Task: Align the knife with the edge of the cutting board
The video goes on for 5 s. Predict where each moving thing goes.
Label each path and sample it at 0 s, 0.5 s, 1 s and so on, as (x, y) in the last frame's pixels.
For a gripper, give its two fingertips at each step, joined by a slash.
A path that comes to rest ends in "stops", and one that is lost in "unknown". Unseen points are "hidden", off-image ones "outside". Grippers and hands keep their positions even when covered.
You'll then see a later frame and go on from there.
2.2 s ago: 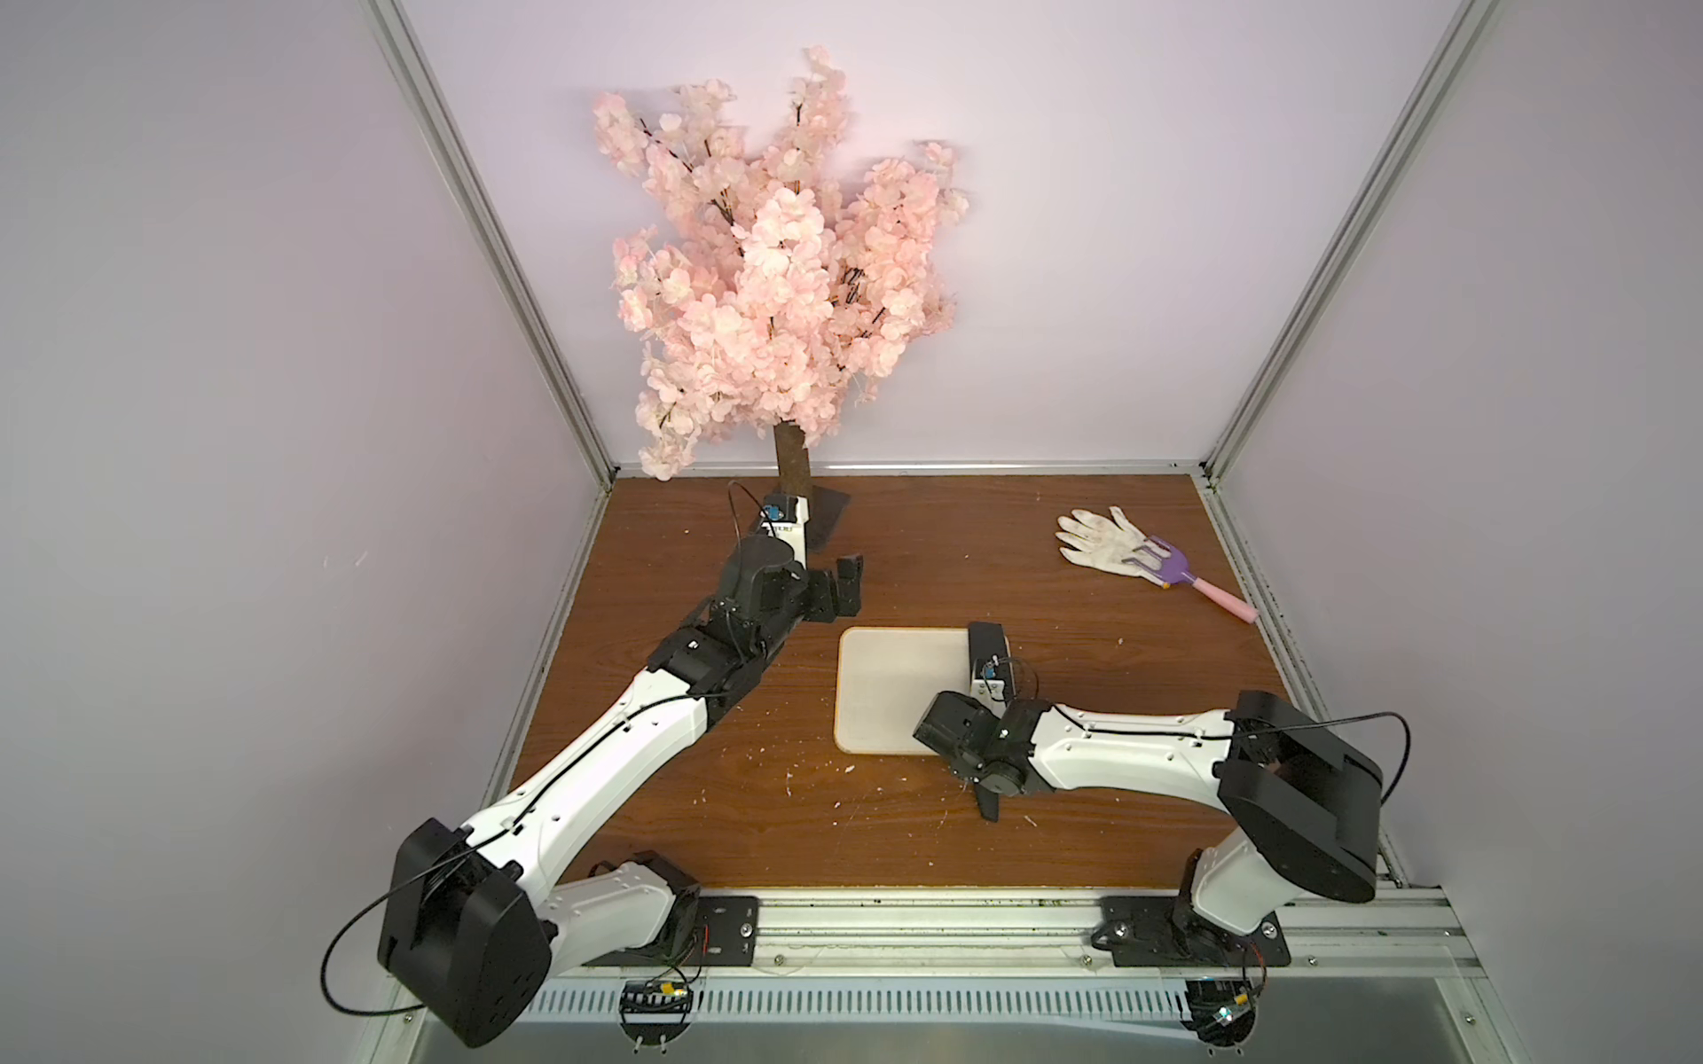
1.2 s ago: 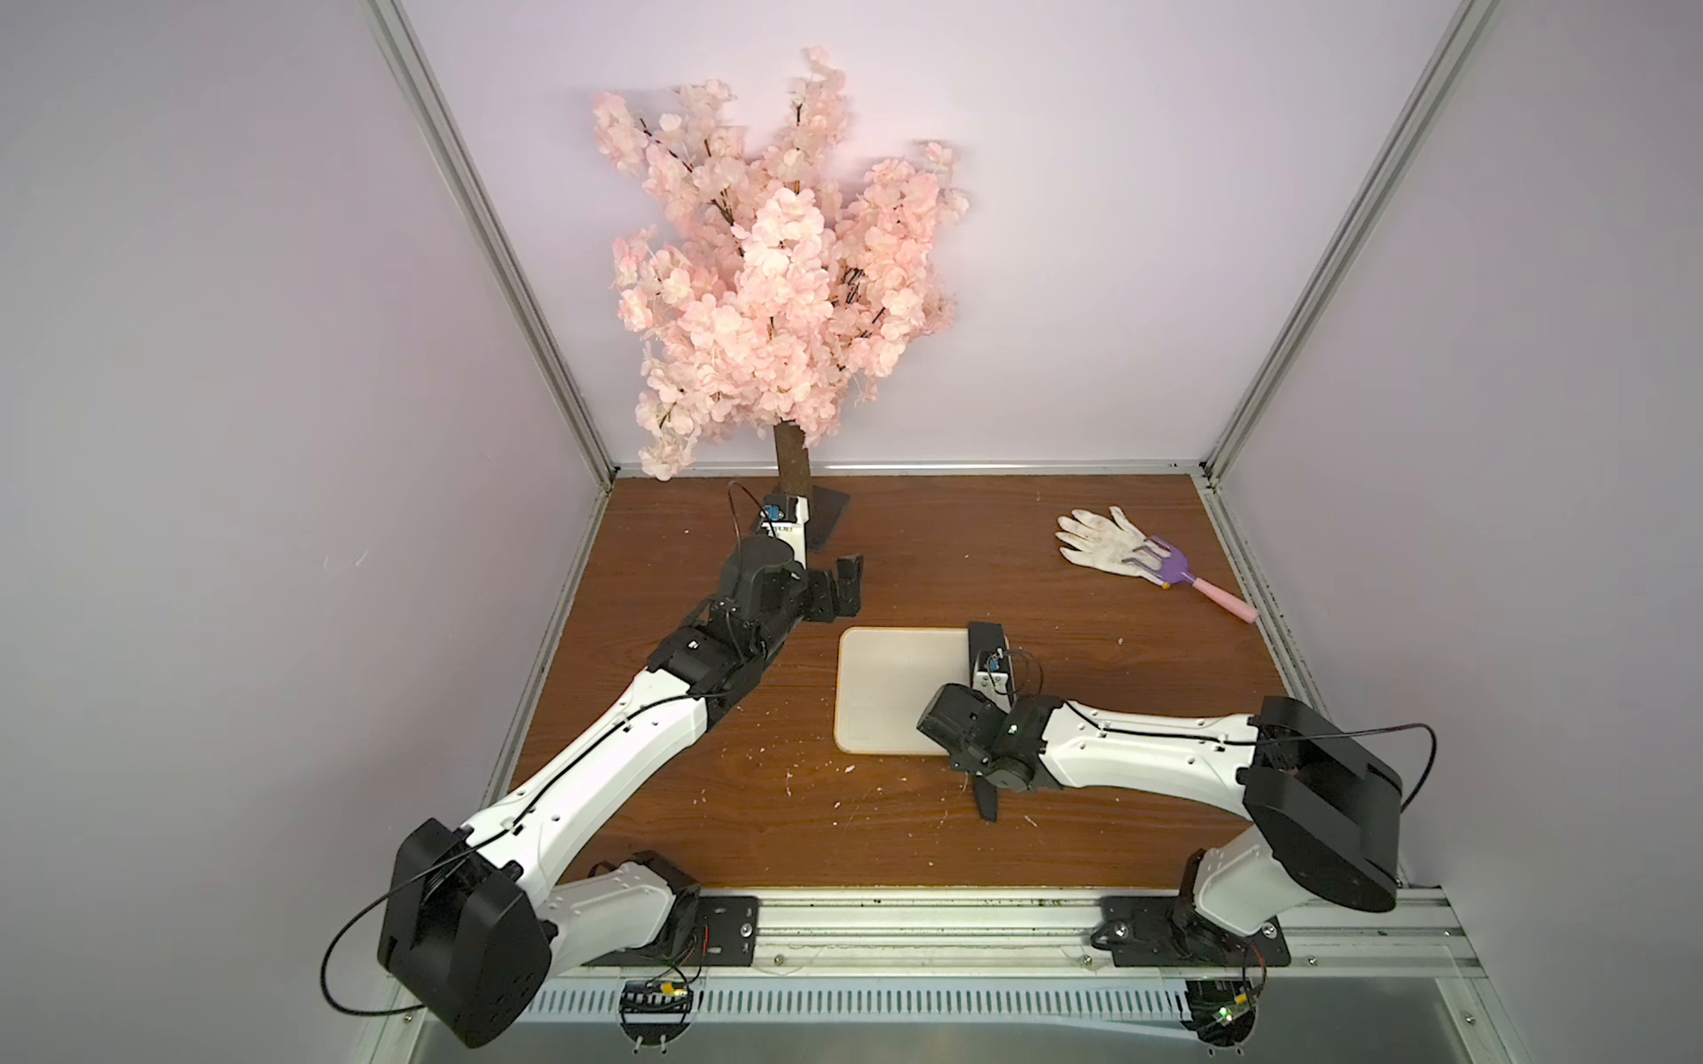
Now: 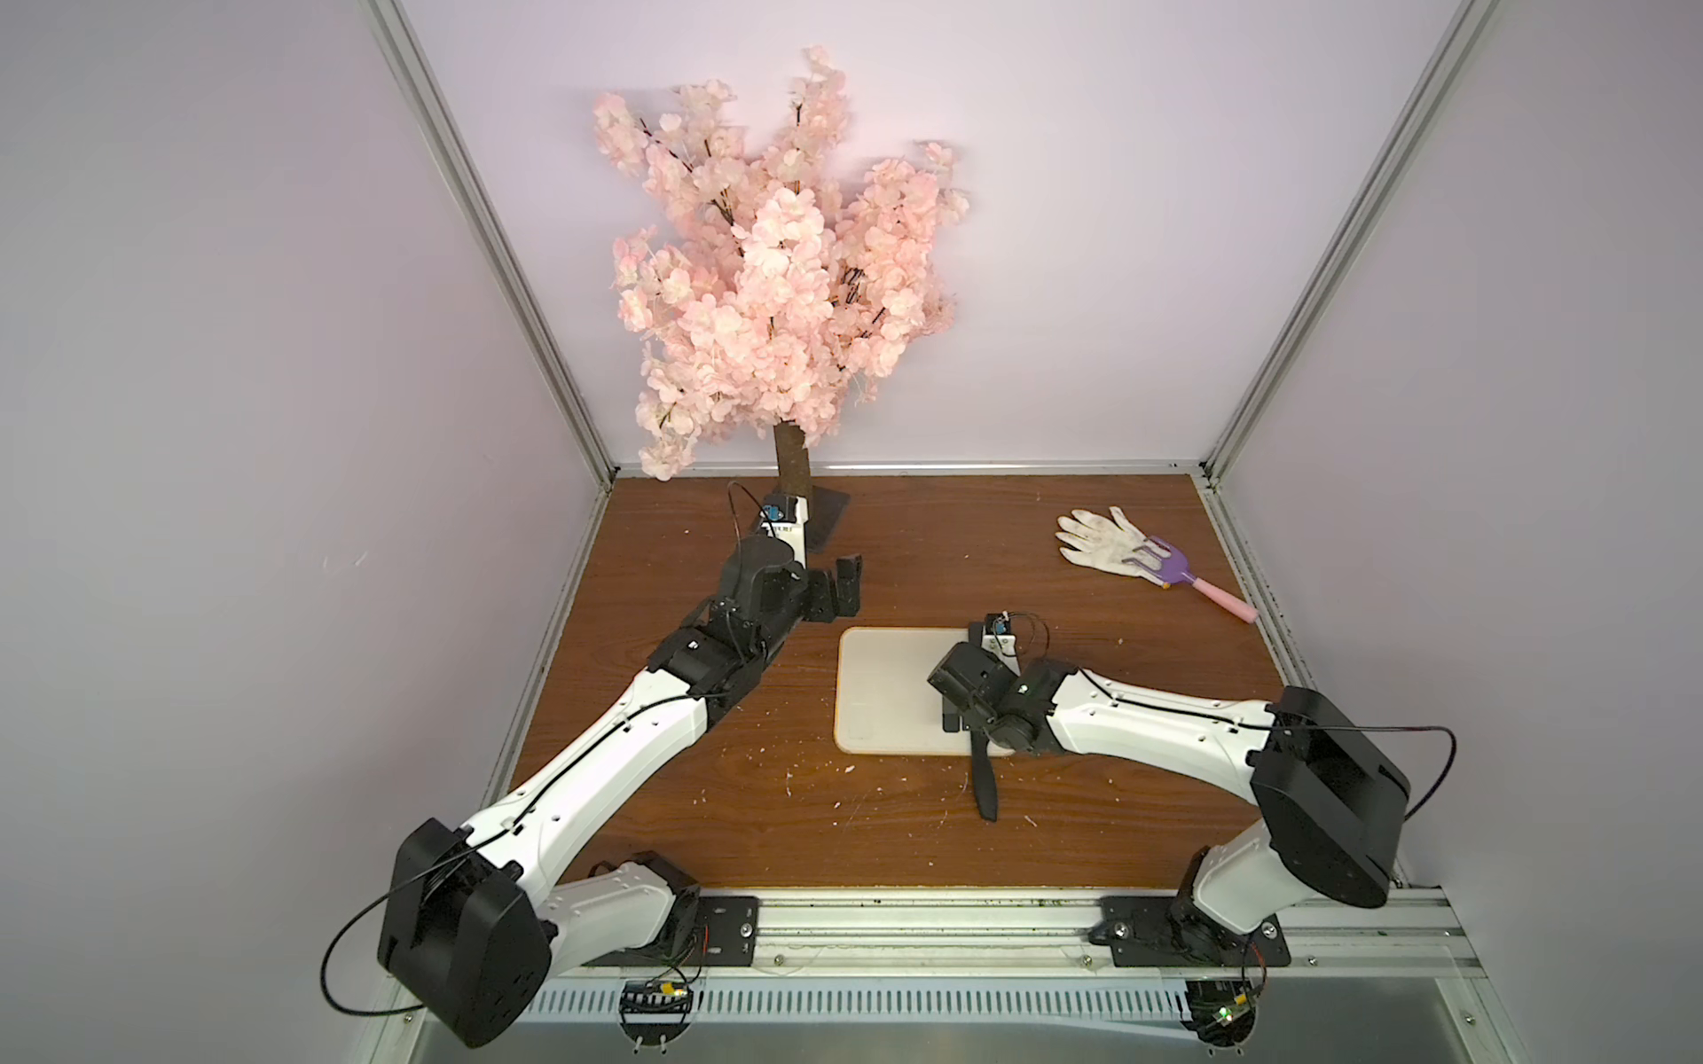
robot's left gripper: (792, 556)/(859, 559) (791, 556)/(859, 560) (791, 556)/(859, 560) (791, 556)/(859, 560) (792, 557)/(859, 560) (791, 557)/(858, 560) (791, 557)/(858, 560) (790, 556)/(857, 560) (790, 556)/(857, 560) (813, 567)/(881, 578) (828, 567)/(896, 585)
robot's right gripper: (960, 696)/(1027, 696) (956, 689)/(1020, 685) (961, 688)/(1024, 686) (967, 689)/(1030, 688) (972, 686)/(1035, 686) (975, 687)/(1038, 687) (967, 690)/(1030, 689) (953, 719)/(1009, 715) (952, 744)/(998, 741) (957, 752)/(998, 749) (960, 765)/(995, 762)

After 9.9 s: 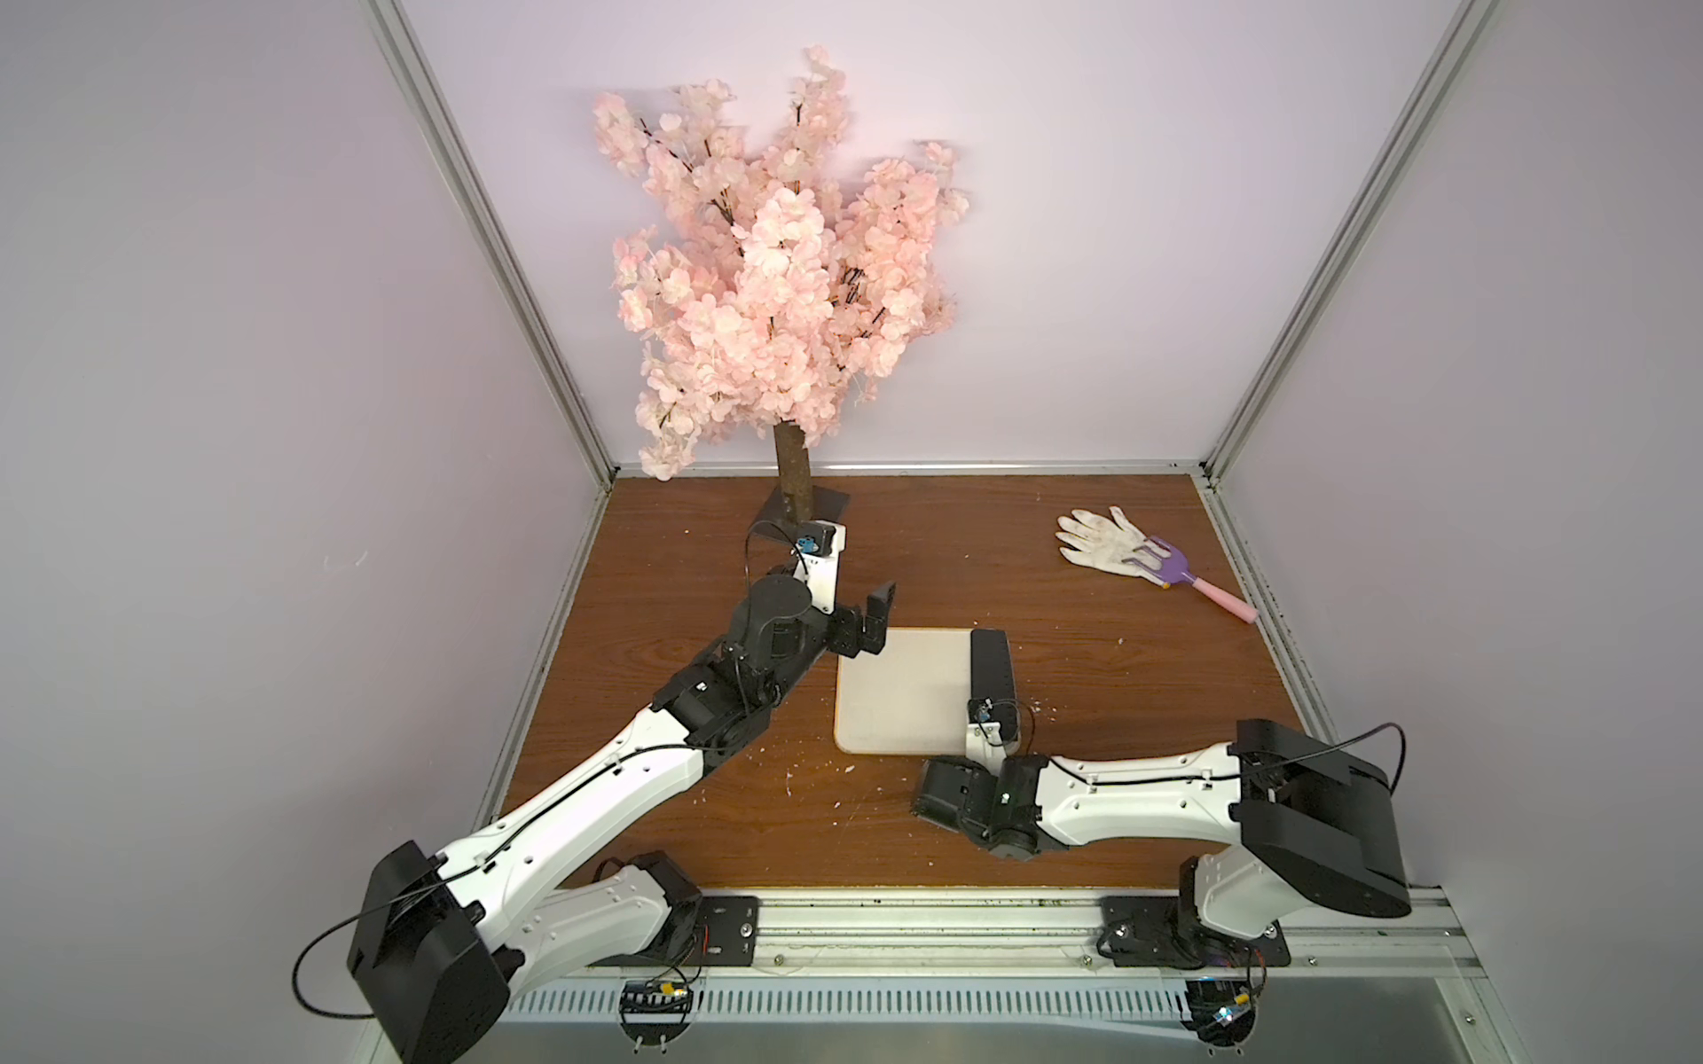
robot's left gripper: (823, 566)/(892, 586) (823, 563)/(892, 584) (821, 563)/(891, 583) (816, 564)/(886, 582) (807, 573)/(877, 588) (778, 572)/(848, 577) (743, 570)/(811, 564) (721, 575)/(785, 562) (682, 604)/(743, 581) (624, 627)/(683, 589) (598, 641)/(653, 595)
robot's right gripper: (969, 778)/(991, 776) (966, 775)/(996, 774) (954, 771)/(996, 768) (944, 754)/(999, 749) (967, 705)/(1035, 704) (998, 672)/(1066, 669) (1034, 628)/(1102, 630) (1066, 598)/(1135, 605) (1123, 582)/(1190, 603) (1145, 588)/(1210, 613) (1150, 596)/(1216, 620)

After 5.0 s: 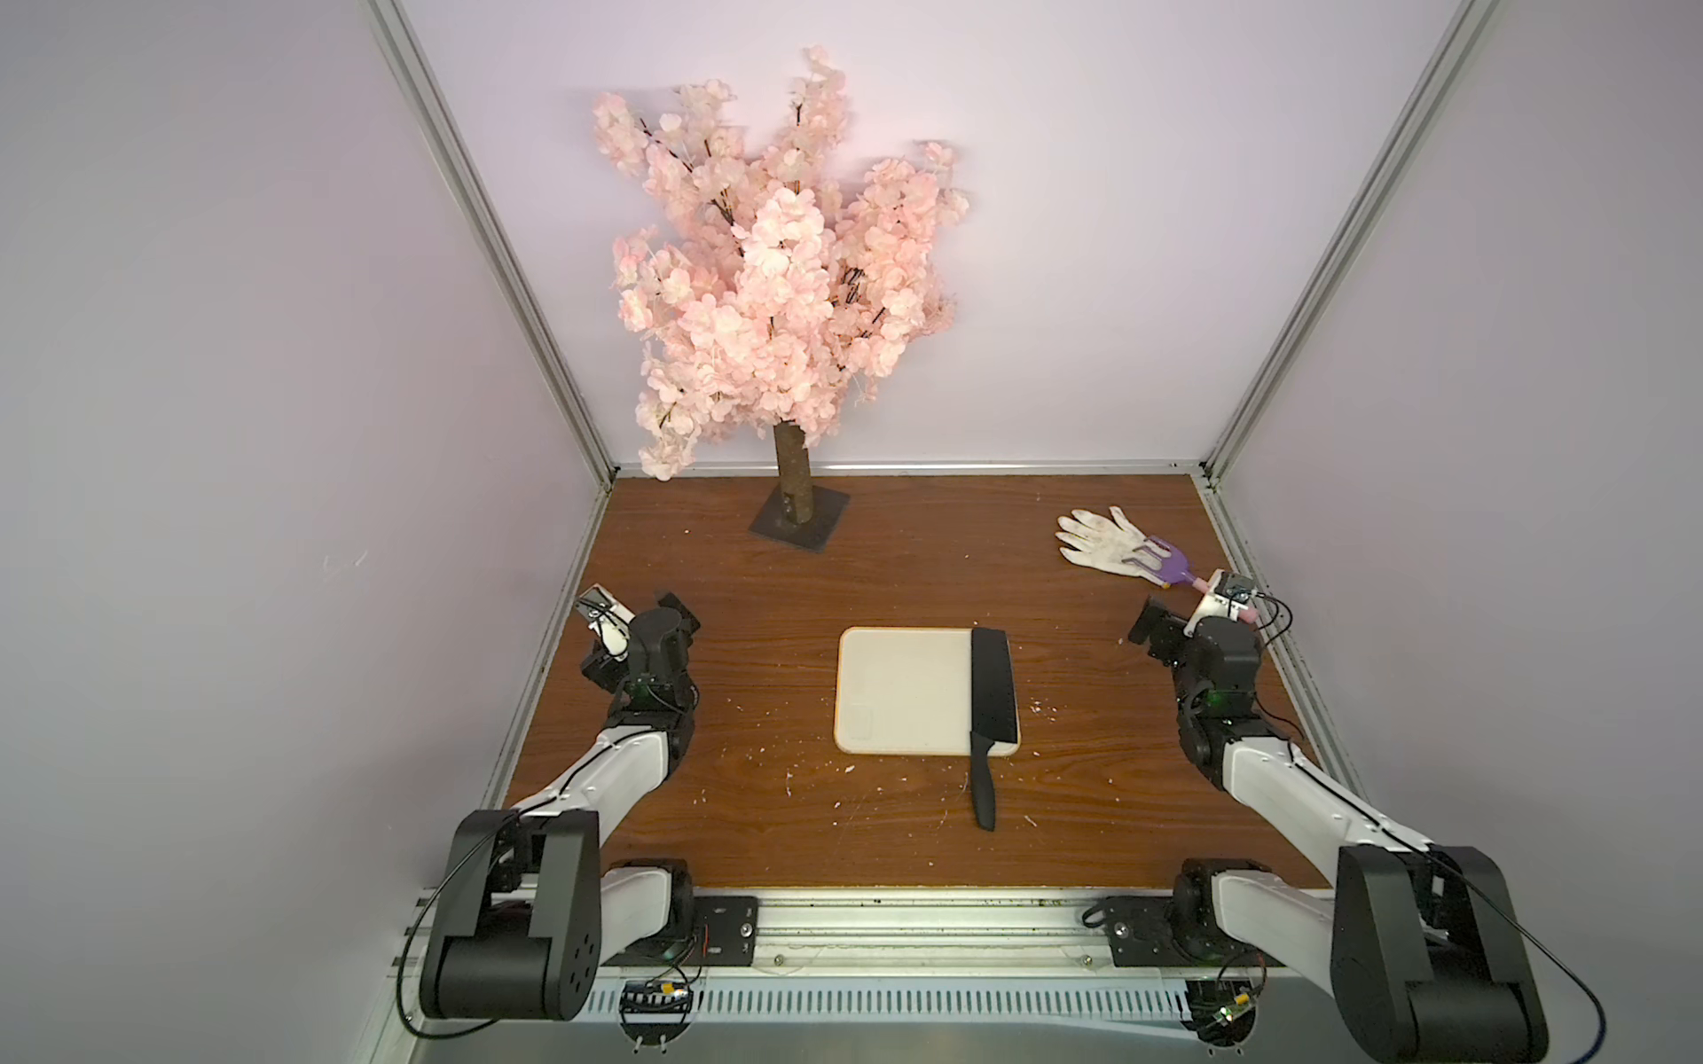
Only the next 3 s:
robot's left gripper: (598, 641)/(653, 595) (617, 641)/(678, 608) (645, 620)/(709, 602) (671, 615)/(736, 610) stops
robot's right gripper: (1150, 596)/(1216, 620) (1149, 616)/(1216, 635) (1144, 623)/(1212, 639) (1111, 630)/(1180, 633) (1106, 610)/(1174, 612) stops

